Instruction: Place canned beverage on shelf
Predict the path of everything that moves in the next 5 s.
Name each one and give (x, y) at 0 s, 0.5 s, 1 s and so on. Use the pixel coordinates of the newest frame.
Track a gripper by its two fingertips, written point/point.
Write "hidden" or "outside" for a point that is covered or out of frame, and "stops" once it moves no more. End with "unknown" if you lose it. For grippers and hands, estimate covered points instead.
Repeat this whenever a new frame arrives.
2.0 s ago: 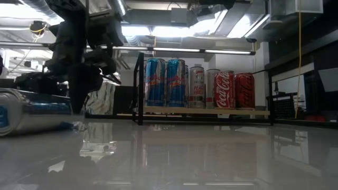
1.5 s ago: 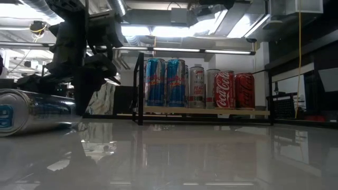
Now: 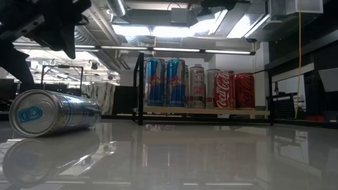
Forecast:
blue and silver Red Bull can: (54, 113) (51, 113) (48, 113) (45, 112) hidden hidden hidden hidden hidden hidden hidden
robot's left gripper: (31, 85)/(70, 60) (17, 123)/(63, 96) (22, 135)/(68, 110) (15, 132)/(48, 116) outside outside outside outside outside outside outside

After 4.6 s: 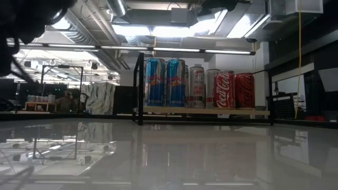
robot's left gripper: outside outside outside outside (65, 14)/outside outside outside outside outside outside outside

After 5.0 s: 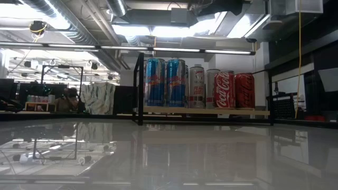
blue and silver Red Bull can: hidden hidden hidden hidden (103, 63) (106, 74) (108, 84) (111, 88) (114, 91) stops
robot's left gripper: outside outside outside outside (123, 37)/(103, 29) (128, 59)/(106, 56) (120, 65)/(94, 62) (126, 67)/(101, 66) (125, 68)/(104, 64) (124, 61)/(103, 57) (121, 62)/(102, 55)

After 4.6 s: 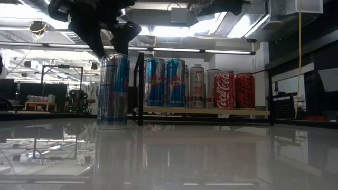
blue and silver Red Bull can: (114, 91) (112, 91) (112, 91) (112, 91) (112, 91) (115, 91) (117, 91) (117, 91) (120, 91) (122, 90) (125, 89)
robot's left gripper: (124, 61)/(102, 56) (119, 61)/(101, 53) (112, 50)/(98, 36) (104, 54)/(108, 30) (96, 53)/(120, 30) (103, 63)/(135, 44) (104, 74)/(137, 59) (104, 80)/(138, 67) (109, 78)/(132, 69) (115, 77)/(133, 66) (121, 75)/(121, 61)

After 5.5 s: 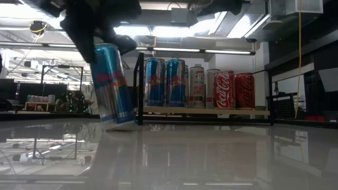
blue and silver Red Bull can: (112, 87) (108, 91) (107, 91) (85, 92) (82, 90) (77, 83) (78, 84) (70, 81) (87, 80) (85, 80) (76, 80)
robot's left gripper: (109, 77)/(89, 68) (106, 80)/(80, 76) (104, 81)/(78, 76) (83, 83)/(56, 76) (79, 83)/(54, 75) (85, 67)/(62, 57) (83, 70)/(60, 62) (81, 67)/(52, 62) (95, 64)/(66, 61) (95, 64)/(66, 61) (85, 66)/(55, 61)

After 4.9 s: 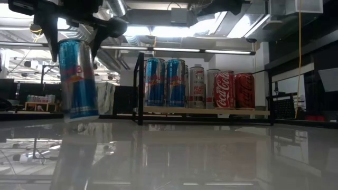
blue and silver Red Bull can: (78, 80) (68, 81) (73, 83) (70, 88) (67, 89) stops
robot's left gripper: (89, 65)/(59, 61) (80, 66)/(50, 61) (84, 66)/(55, 62) (88, 67)/(52, 62) (87, 67)/(50, 62) (73, 44)/(37, 35) (39, 21)/outside (15, 11)/outside (65, 31)/(80, 17) (67, 48)/(82, 44) (65, 55)/(80, 55)
robot's right gripper: outside/(203, 13) outside/(204, 13) outside/(204, 13) outside/(204, 13) outside/(204, 13) outside outside/(157, 3) outside/(157, 4) outside/(157, 4) outside/(157, 5) outside/(160, 10)

